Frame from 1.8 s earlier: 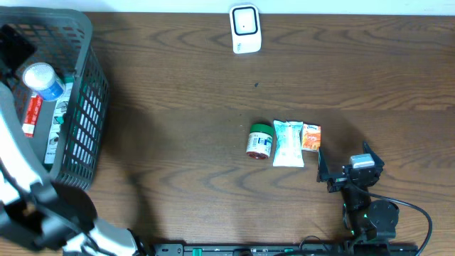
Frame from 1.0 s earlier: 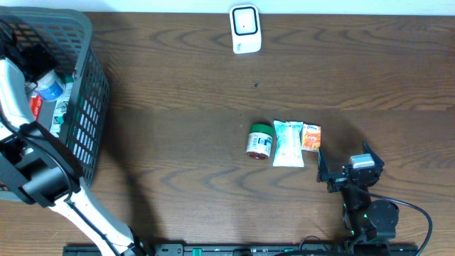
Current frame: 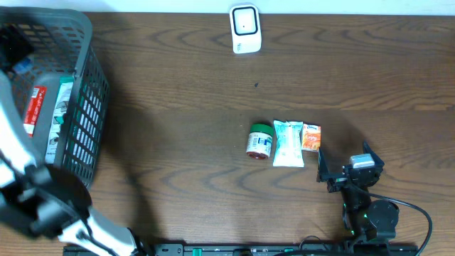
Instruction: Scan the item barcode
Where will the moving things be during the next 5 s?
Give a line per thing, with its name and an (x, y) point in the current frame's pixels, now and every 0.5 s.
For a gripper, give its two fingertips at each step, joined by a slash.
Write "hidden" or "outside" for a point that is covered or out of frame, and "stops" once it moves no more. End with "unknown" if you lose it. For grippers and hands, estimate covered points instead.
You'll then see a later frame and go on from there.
white tub with blue label: (14, 57) (82, 77) (148, 98) (195, 129) (223, 151) (235, 151) stops
robot's left gripper: outside/(18, 41) (10, 77)/(45, 54) (131, 100)/(163, 102) (182, 132)/(205, 137) (211, 152)/(230, 158) (210, 159)/(232, 166) (196, 107)/(228, 117) (216, 124)/(250, 132) (211, 137)/(244, 131) (218, 141)/(251, 136) (215, 142)/(247, 141)

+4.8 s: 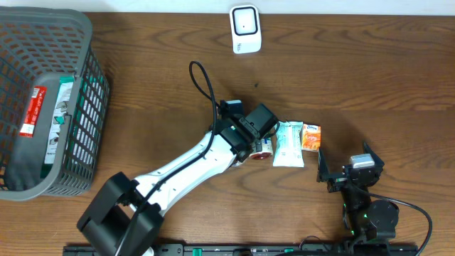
white tub with blue label: (232, 148) hidden hidden hidden (230, 150) (230, 147) (229, 146) (229, 146) (228, 144) (226, 139) hidden
robot's left gripper: (216, 142)/(248, 138) (215, 135)/(248, 136) (227, 148)/(239, 149) (241, 171)/(242, 171) (241, 175)/(242, 175) (216, 156)/(217, 156) (246, 157)/(247, 157) (253, 165)/(254, 166) (232, 161)/(233, 161) (214, 154)/(215, 154) (206, 130)/(239, 130)

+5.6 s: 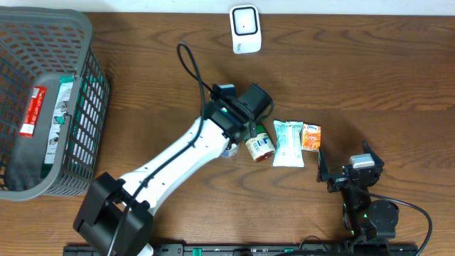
white tub with blue label: (226, 139) (226, 139) (224, 140) (220, 142) (216, 142) (213, 142) (212, 142) stops
robot's left gripper: (207, 129)/(242, 125) (210, 132)/(244, 129) (206, 138)/(239, 136) (203, 139)/(236, 138) (197, 140)/(230, 139) (199, 149)/(229, 150) (199, 139)/(230, 134) (196, 145)/(226, 136) (194, 146)/(225, 138) stops

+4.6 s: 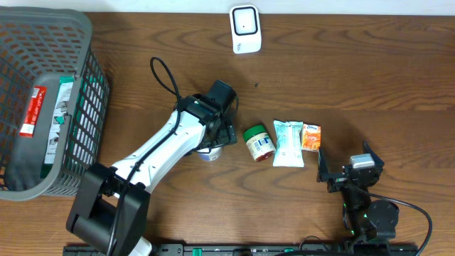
white tub with blue label: (209, 144) (210, 144) (211, 146) (218, 156) (224, 167) (225, 173) (221, 171) stops
robot's left gripper: (193, 146)/(226, 139) (196, 147)/(226, 140) (199, 148)/(226, 144) (202, 160)/(231, 161) (208, 174)/(236, 175) (211, 161)/(241, 165) (209, 158)/(239, 162) (206, 132)/(236, 134) (187, 124)/(188, 124) (185, 173)/(186, 173) (193, 180)/(194, 180)

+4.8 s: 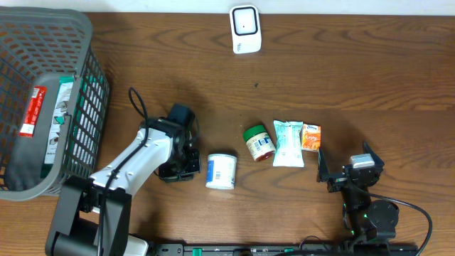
white tub with blue label: (221, 171) (223, 172) (225, 172) (231, 172) (235, 173) stops
robot's left gripper: (190, 179)/(191, 178) (193, 187)/(194, 186) (205, 189)/(206, 188) (209, 179)/(210, 178) (198, 172)/(199, 172) (196, 172)/(198, 172) (196, 172)/(198, 172) (196, 174)/(197, 174) (172, 108)/(178, 107) outside outside/(17, 70)

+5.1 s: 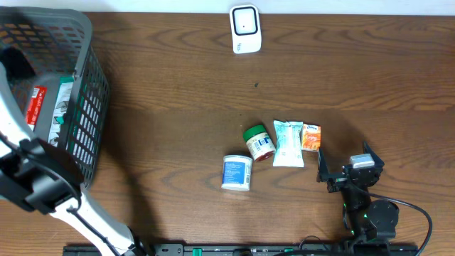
robot's left gripper: outside/(23, 75) (20, 105)/(48, 97) (34, 108)/(42, 106) (24, 108)/(25, 107) (24, 125)/(24, 125) (22, 124)/(23, 124) (27, 120)/(37, 117) (26, 112)/(45, 112) (14, 116)/(33, 117) (18, 120)/(37, 120) (20, 119)/(38, 119)

